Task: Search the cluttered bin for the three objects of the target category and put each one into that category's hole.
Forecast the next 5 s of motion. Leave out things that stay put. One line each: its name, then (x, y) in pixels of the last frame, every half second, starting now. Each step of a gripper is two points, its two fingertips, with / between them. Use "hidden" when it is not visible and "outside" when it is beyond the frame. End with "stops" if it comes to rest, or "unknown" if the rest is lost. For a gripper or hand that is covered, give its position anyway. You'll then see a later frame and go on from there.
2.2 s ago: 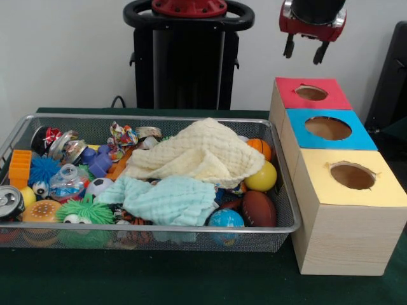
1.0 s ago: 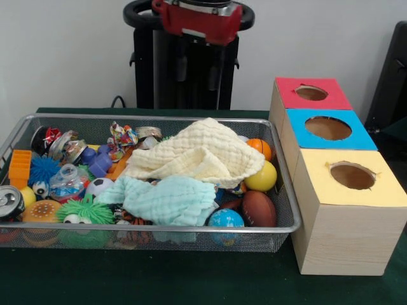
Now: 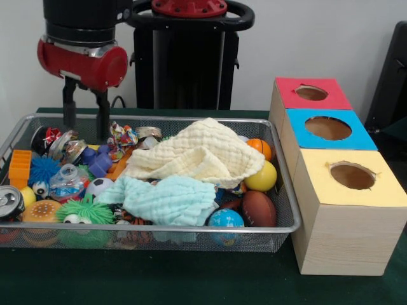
mint green cloth: (163, 202) (163, 202) (163, 202) (163, 202) (163, 202) (163, 202) (166, 199) (172, 194) (166, 181) (159, 154) (136, 119)
gripper: (92, 136)/(68, 127) (88, 142)/(63, 133) (129, 178)/(100, 169) (159, 203)/(132, 195) (158, 205)/(132, 197) (164, 209)/(139, 202) (182, 200)/(160, 193) (190, 191)/(169, 185) (176, 193)/(176, 193) (165, 143)/(165, 143) (133, 89)/(133, 89)

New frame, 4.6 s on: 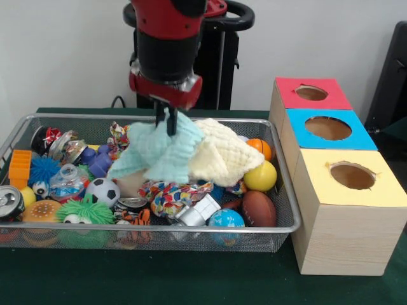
mint green cloth: (158, 149) (131, 112) (86, 117) (84, 138) stops
gripper: (156, 115)/(156, 115) (112, 86)/(112, 86) (78, 96)/(78, 96) (98, 108)/(81, 100) (116, 109)/(98, 102) (129, 124)/(109, 118) (131, 146)/(109, 140) (134, 164)/(112, 158) (143, 218)/(121, 212) (145, 226)/(122, 220) (145, 225)/(123, 218)

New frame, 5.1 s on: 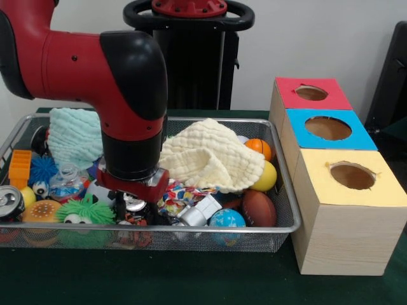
gripper: (145, 225)/(123, 218) (145, 220)/(121, 213) (151, 222)/(123, 215) (167, 232)/(139, 226) (164, 229)/(137, 223) (158, 219)/(132, 212) (158, 222)/(133, 215) (158, 221)/(133, 214) (158, 222)/(132, 215) (157, 223)/(131, 218) (158, 223)/(131, 220)

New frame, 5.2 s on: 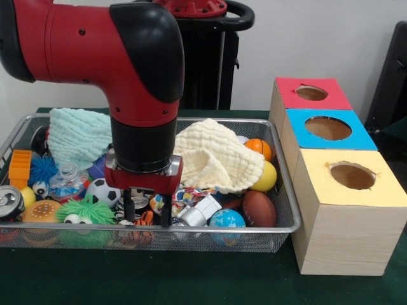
gripper: (158, 223)/(132, 220) (161, 221)/(133, 218) (157, 222)/(129, 219) (155, 231)/(126, 228) (161, 252)/(132, 250) (170, 258)/(142, 256) (173, 258)/(145, 256) (172, 258)/(145, 256) (167, 257)/(140, 255) (156, 254)/(129, 251) (155, 250)/(127, 247)

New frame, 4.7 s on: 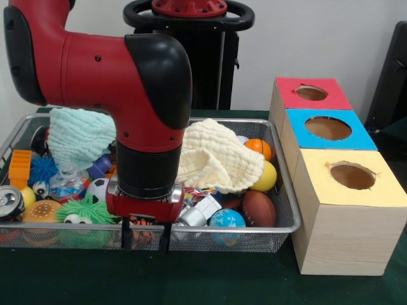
gripper: (156, 252)/(129, 250) (154, 246)/(126, 243) (146, 231)/(117, 227) (140, 222)/(110, 217) (133, 216)/(102, 211) (123, 211)/(92, 205) (108, 209)/(78, 203) (108, 206)/(77, 200) (105, 200)/(73, 194) (103, 197)/(72, 191) (111, 197)/(80, 191)

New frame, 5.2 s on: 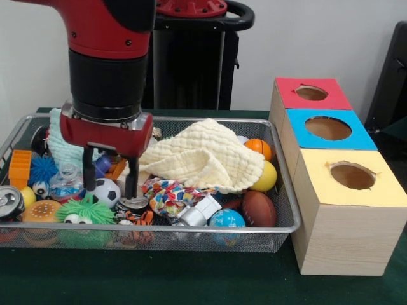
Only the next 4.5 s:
gripper: (118, 196)/(88, 190) (143, 191)/(115, 187) (164, 208)/(136, 206) (169, 222)/(142, 221) (169, 220)/(142, 218) (159, 216)/(132, 213) (142, 213)/(114, 209) (130, 217)/(102, 213) (122, 218)/(94, 214) (130, 209)/(104, 206)

